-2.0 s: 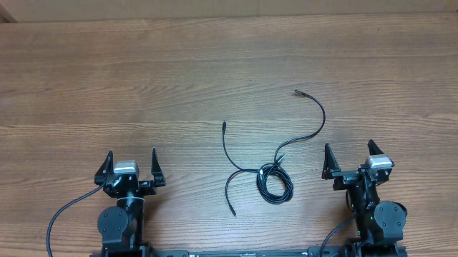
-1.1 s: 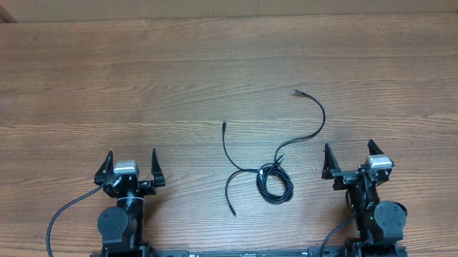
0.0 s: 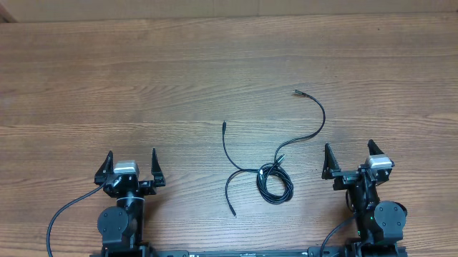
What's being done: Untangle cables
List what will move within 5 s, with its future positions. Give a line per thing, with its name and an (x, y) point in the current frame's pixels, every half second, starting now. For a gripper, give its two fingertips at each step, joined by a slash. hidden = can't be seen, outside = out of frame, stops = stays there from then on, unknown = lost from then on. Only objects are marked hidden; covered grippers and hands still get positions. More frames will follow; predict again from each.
tangled black cable bundle: (273, 169) (273, 169) (273, 169) (273, 169) (273, 169) (273, 169) (273, 169) (271, 169) (264, 156) (252, 132) (247, 148)
robot's left gripper: (113, 152)/(153, 150) (116, 147)/(156, 147) (158, 144)/(194, 168) (175, 146)/(204, 182) (191, 119)/(213, 149) (233, 142)/(261, 166) (246, 158)/(273, 181) (248, 179)/(269, 183) (247, 172)/(248, 172) (231, 130)/(234, 133) (203, 133)/(237, 144)

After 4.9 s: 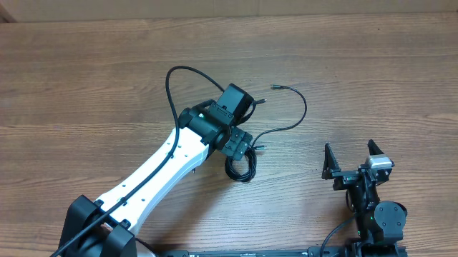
tangled black cable bundle: (247, 148) (247, 148) (247, 148) (241, 140) (235, 132) (242, 146) (249, 159) (257, 167) (244, 155) (234, 146) (235, 146)
robot's left gripper: (206, 126)/(238, 143) (220, 154)/(246, 145) (223, 170)/(240, 160) (229, 169)/(230, 169) (207, 134)/(207, 134) (191, 134)/(225, 147) (209, 181)/(237, 167) (238, 192)/(244, 186) (207, 177)/(207, 177) (194, 150)/(213, 146) (197, 172)/(211, 155)

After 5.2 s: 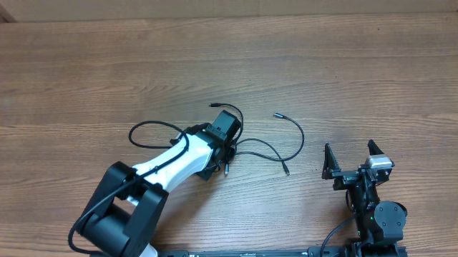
tangled black cable bundle: (235, 146) (217, 138) (213, 146) (217, 150) (222, 150) (226, 151) (231, 153) (235, 151) (235, 146) stops
robot's left gripper: (201, 169)/(211, 155) (184, 149)/(185, 149) (182, 137)/(183, 137) (184, 139)/(185, 139) (193, 142)/(194, 142) (198, 148)/(198, 148) (210, 152)/(210, 152) (208, 136)/(209, 136) (213, 125)/(213, 125) (215, 130)/(215, 130) (215, 136)/(215, 136)
robot's right gripper: (329, 146)/(368, 142) (329, 146)/(368, 142) (329, 146)/(368, 142) (329, 146)/(368, 142) (320, 148)/(343, 145) (300, 166)/(306, 163) (289, 179)/(293, 178) (290, 150)/(303, 154) (266, 141)/(271, 144) (236, 149)/(242, 150) (244, 146)/(244, 146)

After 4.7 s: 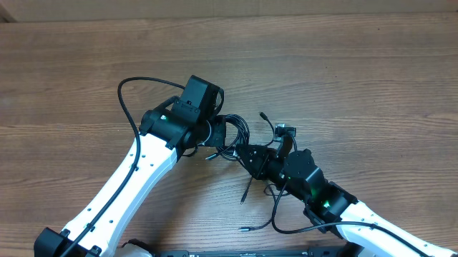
tangled black cable bundle: (238, 146) (236, 146) (230, 150) (220, 160) (215, 159) (232, 154) (253, 148) (235, 153) (218, 158) stops
robot's left gripper: (216, 132)/(216, 132) (214, 135)/(215, 135) (205, 135)/(205, 135) (203, 130)/(203, 129) (198, 126)/(198, 125) (231, 128)/(231, 128) (257, 138)/(257, 138) (212, 137)/(221, 131) (188, 137)/(216, 129) (183, 156)/(205, 145) (174, 149)/(188, 137)
robot's right gripper: (239, 147)/(243, 148) (242, 148)/(242, 148) (232, 160)/(232, 160) (224, 183)/(224, 183) (241, 176)/(244, 177) (241, 161)/(254, 169) (248, 157)/(264, 167) (256, 163)/(277, 175) (262, 168)/(288, 183) (262, 171)/(289, 186) (263, 172)/(290, 187)

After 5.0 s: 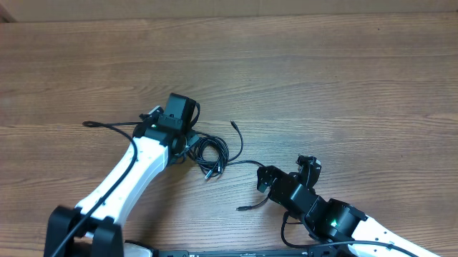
tangled black cable bundle: (218, 158) (216, 158) (215, 158) (215, 158) (215, 160) (215, 164) (212, 168) (223, 157) (243, 158) (256, 154) (270, 151)
robot's left gripper: (174, 149)/(188, 137) (189, 155)/(201, 147) (172, 145)/(187, 136) (172, 163)/(188, 149) (175, 174)/(187, 163) (185, 173)/(185, 173) (183, 162)/(183, 162) (212, 150)/(212, 150) (233, 159)/(233, 159) (236, 151)/(236, 151) (213, 129)/(215, 130)
robot's right gripper: (263, 172)/(290, 187) (266, 174)/(294, 188) (266, 174)/(294, 188) (266, 174)/(294, 188) (266, 174)/(294, 188) (266, 174)/(294, 188) (260, 175)/(290, 182) (233, 181)/(260, 171) (246, 161)/(278, 159) (277, 150)/(306, 164) (273, 153)/(302, 167)

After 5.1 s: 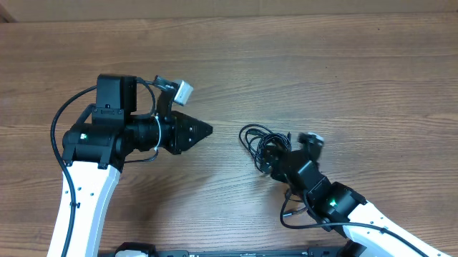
tangled black cable bundle: (270, 151) (270, 151) (270, 151) (270, 153) (269, 155) (267, 156) (268, 157) (243, 146) (240, 133) (257, 137) (269, 153)
robot's left gripper: (207, 127)/(210, 128) (194, 132)/(221, 124) (228, 151)/(249, 142) (239, 161)/(255, 154) (238, 160)/(250, 154) (242, 158)/(246, 156) (246, 152)/(247, 152) (223, 133)/(224, 133) (229, 118)/(230, 118) (251, 133)/(252, 133) (237, 122)/(237, 122)
robot's right gripper: (263, 150)/(292, 159) (259, 142)/(288, 149) (274, 141)/(302, 153) (276, 150)/(305, 162) (277, 151)/(305, 163) (277, 152)/(305, 164) (276, 152)/(304, 164) (263, 154)/(290, 164) (252, 154)/(276, 161) (256, 140)/(278, 153) (282, 147)/(305, 168)

